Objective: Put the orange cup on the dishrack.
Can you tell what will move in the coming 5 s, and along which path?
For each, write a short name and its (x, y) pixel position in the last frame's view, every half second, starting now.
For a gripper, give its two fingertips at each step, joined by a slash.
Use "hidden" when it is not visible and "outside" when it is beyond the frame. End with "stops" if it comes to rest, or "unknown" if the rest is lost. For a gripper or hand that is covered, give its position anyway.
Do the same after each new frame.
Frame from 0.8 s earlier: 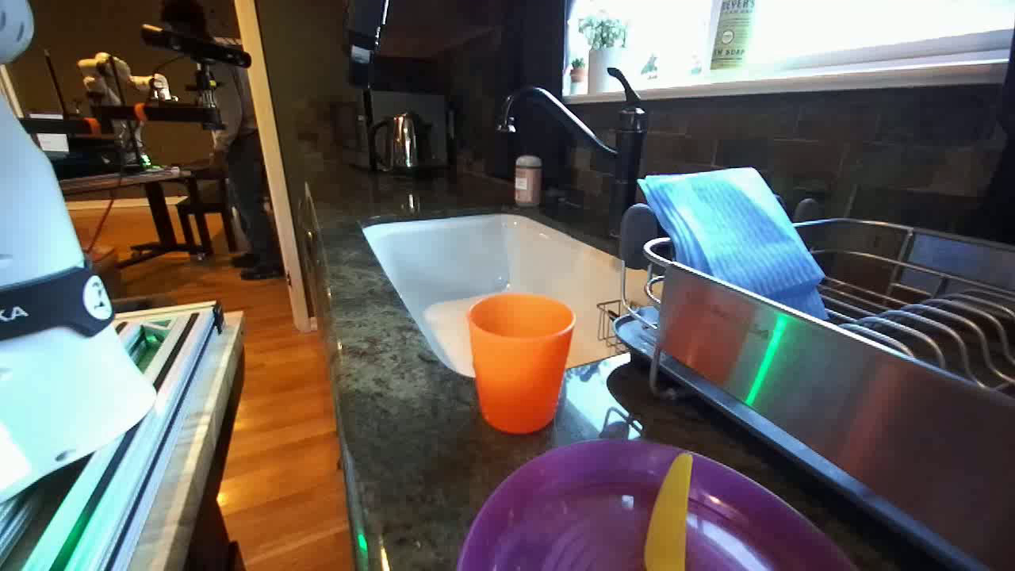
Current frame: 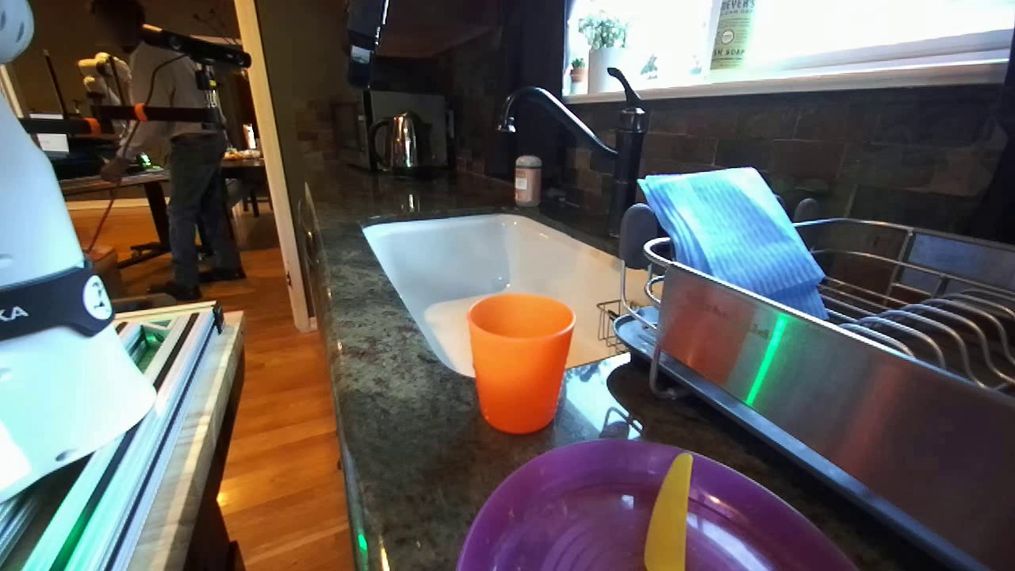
orange cup: (520, 362) (520, 362) (520, 362) (520, 362) (520, 362) (520, 362) (520, 362) (520, 362) (520, 362) (528, 356) (539, 349)
black robot gripper: (358, 87)/(362, 79) (357, 85)/(363, 77) (360, 44)/(384, 37) (273, 42)/(307, 23) (265, 61)/(296, 42) (371, 128)/(341, 112) (469, 181)/(425, 149) (532, 234)/(476, 197) (544, 288)/(490, 248) (532, 317)/(497, 293) (523, 320)/(506, 312)

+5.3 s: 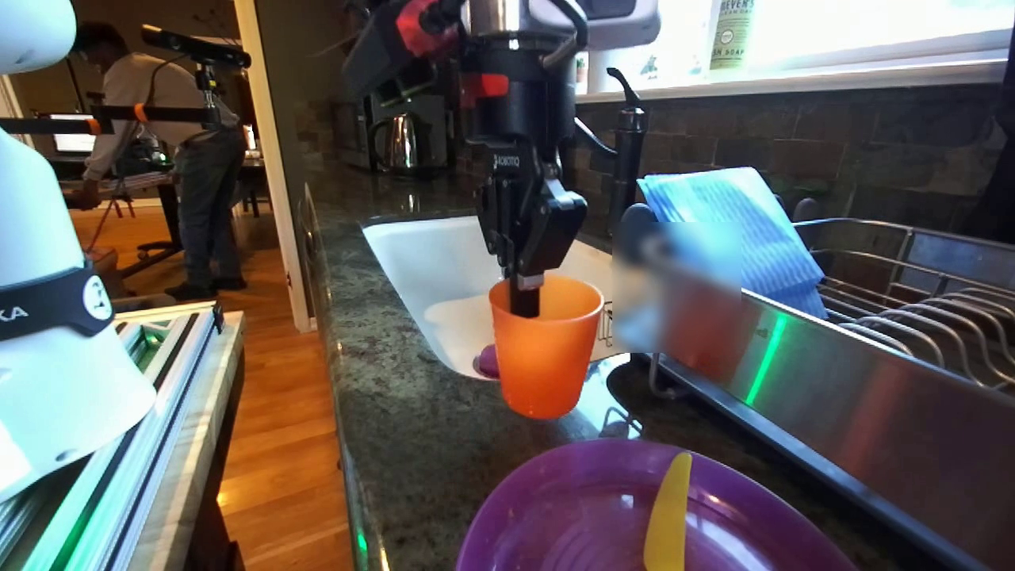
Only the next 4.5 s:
orange cup: (544, 344) (681, 108) (829, 14) (888, 12) (968, 55) (999, 89) (952, 139) (905, 220) (894, 246) (899, 259)
black robot gripper: (527, 316)/(515, 311) (614, 74)/(596, 75) outside outside (920, 15)/(902, 14) (980, 65)/(962, 64) (905, 122)/(891, 120) (864, 201)/(851, 198) (862, 223)/(840, 222) (904, 211)/(814, 208)

